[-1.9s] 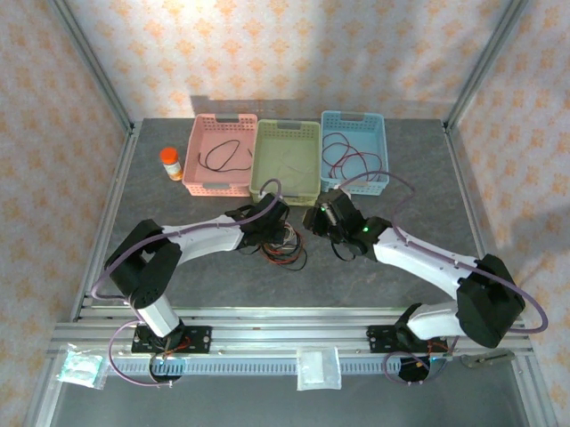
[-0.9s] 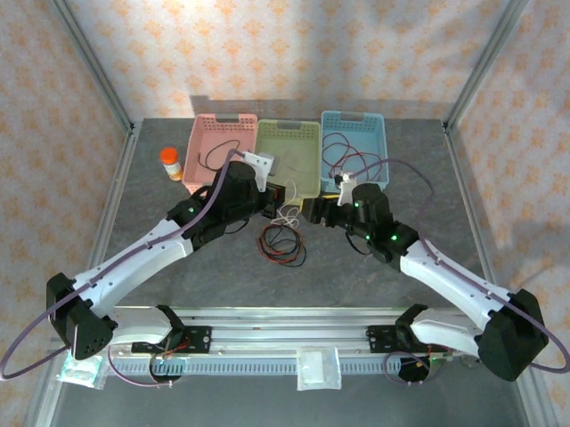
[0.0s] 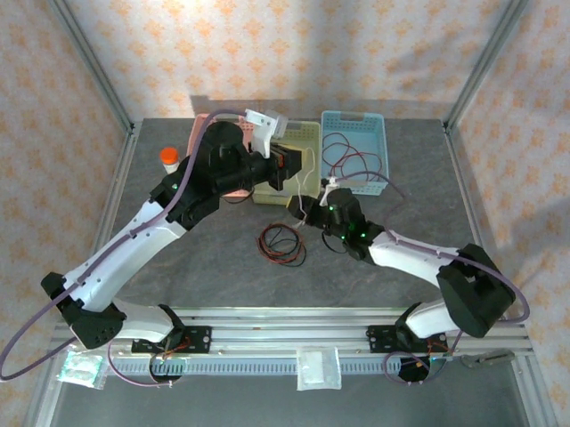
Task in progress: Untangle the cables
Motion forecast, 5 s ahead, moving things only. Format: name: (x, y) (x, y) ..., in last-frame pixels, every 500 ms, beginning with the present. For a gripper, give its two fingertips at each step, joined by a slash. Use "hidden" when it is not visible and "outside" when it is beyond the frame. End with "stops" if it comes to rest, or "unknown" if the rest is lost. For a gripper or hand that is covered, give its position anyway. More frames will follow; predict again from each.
white cable: (304, 182) (287, 130) (286, 127) (283, 143) (281, 153) (280, 159) stops
robot's left gripper: (305, 153)/(305, 153) (278, 106)/(278, 106) (271, 88)/(271, 88) (277, 107)/(277, 107) (284, 127)/(284, 127) (277, 141)/(289, 140) (261, 157)/(274, 155) (252, 211)/(266, 208) (252, 232)/(267, 230) stops
robot's right gripper: (290, 201)/(302, 205) (308, 225)/(318, 230) (317, 212)/(329, 218) (326, 198)/(347, 204) (328, 197)/(349, 203) (329, 199)/(349, 205) (314, 217)/(330, 218) (307, 234)/(315, 235) (298, 238)/(307, 239) (297, 237)/(302, 238) (300, 237)/(300, 237)

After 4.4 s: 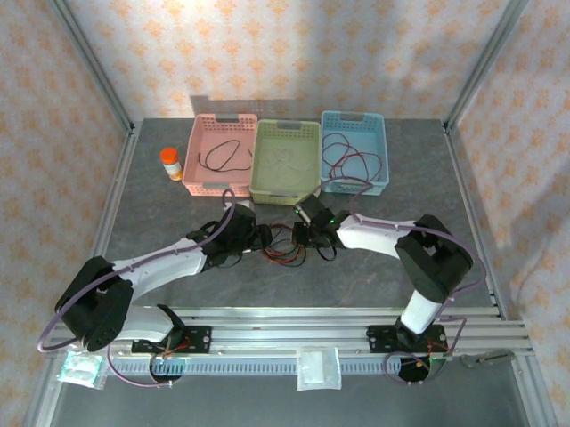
red cable: (281, 244) (281, 240) (281, 236) (283, 235) (285, 236) (284, 224) (285, 219) (288, 213) (293, 187) (326, 153) (345, 145)
robot's left gripper: (252, 236)/(268, 233) (254, 236)/(269, 233) (255, 237)/(272, 234) (252, 233)/(273, 230) (265, 226)/(265, 226) (270, 204)/(270, 204) (277, 203)/(278, 203) (265, 212)/(283, 213) (269, 226)/(287, 227) (262, 228)/(280, 228) (271, 199)/(290, 198)
robot's right gripper: (297, 238)/(304, 238) (300, 238)/(300, 238) (299, 226)/(299, 226) (301, 222)/(301, 222) (307, 227)/(307, 227) (300, 224)/(325, 214) (296, 220)/(304, 216) (299, 202)/(299, 202) (302, 176)/(302, 176) (347, 146)/(347, 146) (372, 135)/(372, 135)

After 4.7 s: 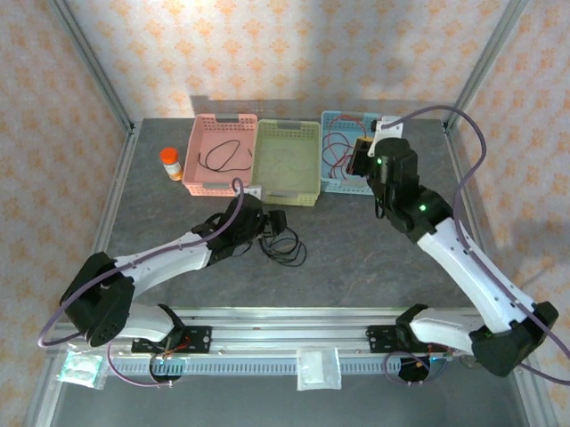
red cable: (346, 141) (345, 147) (345, 154) (343, 159) stops
black cable: (282, 244) (282, 244) (282, 244) (282, 244) (282, 244) (282, 244) (282, 244) (282, 244) (284, 242) (287, 239) (291, 234)
robot's left gripper: (264, 217)/(283, 216) (279, 190)/(298, 189) (295, 179)/(313, 178) (296, 180)/(315, 179) (295, 182)/(314, 181) (262, 215)/(279, 214) (269, 233)/(277, 233) (269, 235)/(279, 236) (274, 238)/(275, 238) (283, 218)/(283, 218) (292, 217)/(292, 217)
robot's right gripper: (362, 140)/(362, 140) (374, 134)/(374, 134) (359, 126)/(359, 126) (352, 156)/(353, 156) (355, 139)/(376, 148) (323, 174)/(342, 178) (320, 204)/(332, 211) (322, 196)/(334, 203) (322, 192)/(340, 202) (335, 188)/(360, 199) (310, 218)/(333, 219)

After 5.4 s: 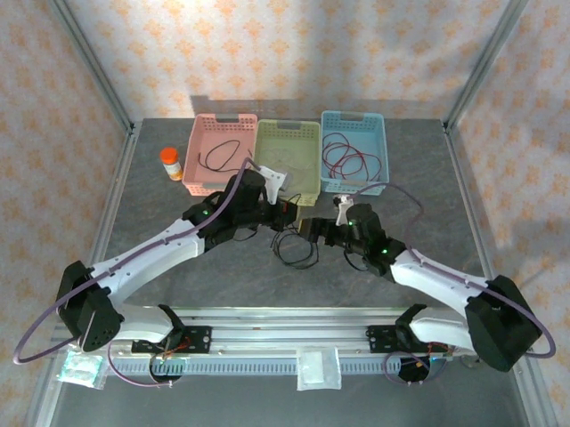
black cable: (296, 228) (303, 205) (294, 171) (261, 146) (234, 141) (223, 146) (223, 148) stops
black cable: (297, 250) (295, 252) (302, 271) (309, 285) stops
robot's left gripper: (299, 209)/(299, 209) (303, 185)/(304, 185) (285, 151)/(285, 151) (257, 126)/(257, 126) (227, 125)/(227, 125) (215, 127)/(215, 127) (219, 129)/(220, 129) (209, 142)/(225, 138) (238, 164)/(256, 162) (247, 219)/(265, 217) (213, 227)/(225, 218)
robot's right gripper: (302, 223)/(324, 224) (302, 229)/(323, 231) (307, 228)/(328, 233) (307, 222)/(329, 225) (287, 201)/(311, 196) (286, 186)/(313, 181) (291, 193)/(317, 187) (299, 205)/(326, 200) (306, 223)/(329, 220) (302, 239)/(317, 238) (271, 246)/(283, 244)

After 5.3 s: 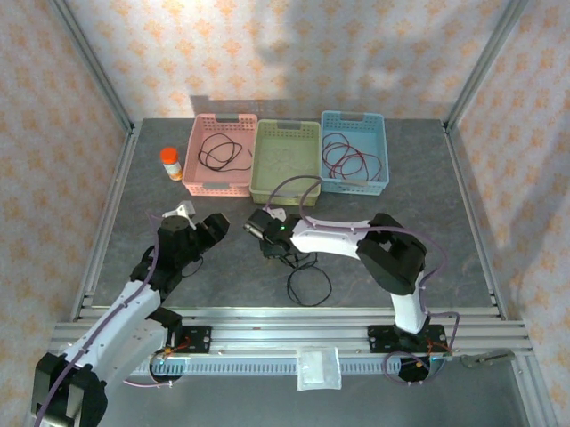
black cable: (296, 250) (296, 250) (292, 243) (290, 234) (289, 228) (276, 213) (255, 189) (237, 167) (228, 158) (218, 149) (218, 157)
robot's left gripper: (214, 227)/(225, 218) (216, 227)/(228, 218) (222, 223)/(234, 215) (243, 212)/(255, 205) (269, 216)/(282, 210) (281, 210)/(284, 209) (272, 193)/(273, 193) (232, 150)/(232, 150) (215, 129)/(216, 129) (216, 120)/(216, 120) (211, 136)/(222, 131)
robot's right gripper: (272, 247)/(281, 245) (275, 248)/(279, 248) (274, 241)/(274, 241) (282, 227)/(282, 227) (281, 228)/(281, 228) (281, 228)/(281, 228) (272, 227)/(292, 215) (282, 176)/(309, 175) (266, 167)/(291, 167) (268, 195)/(292, 190) (270, 195)/(295, 188)

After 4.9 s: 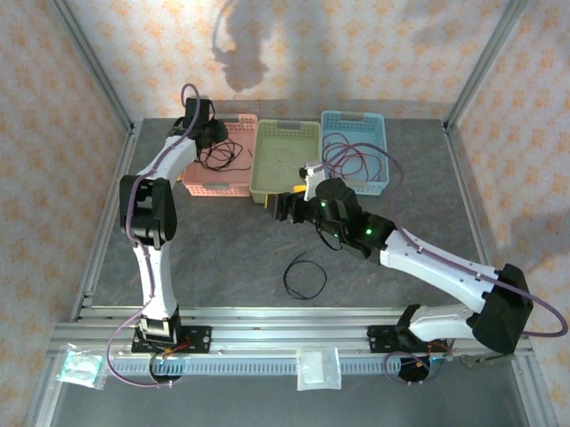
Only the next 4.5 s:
black cable: (305, 278) (305, 278) (305, 278) (305, 278) (305, 278) (305, 278) (305, 278) (302, 279) (310, 255) (322, 229)
robot's left gripper: (212, 134)/(221, 130) (203, 139)/(223, 131) (233, 179)/(256, 176) (252, 206)/(276, 205) (263, 220)/(285, 221) (267, 221)/(290, 221) (269, 221)/(292, 222) (266, 222)/(290, 224) (266, 216)/(293, 220) (283, 202)/(309, 210)
robot's right gripper: (269, 195)/(294, 189) (287, 195)/(312, 193) (302, 221)/(325, 220) (310, 250)/(331, 249) (323, 270)/(342, 273) (321, 275)/(335, 277) (320, 278)/(330, 279) (322, 278)/(325, 278) (330, 258)/(330, 258) (343, 221)/(343, 221)

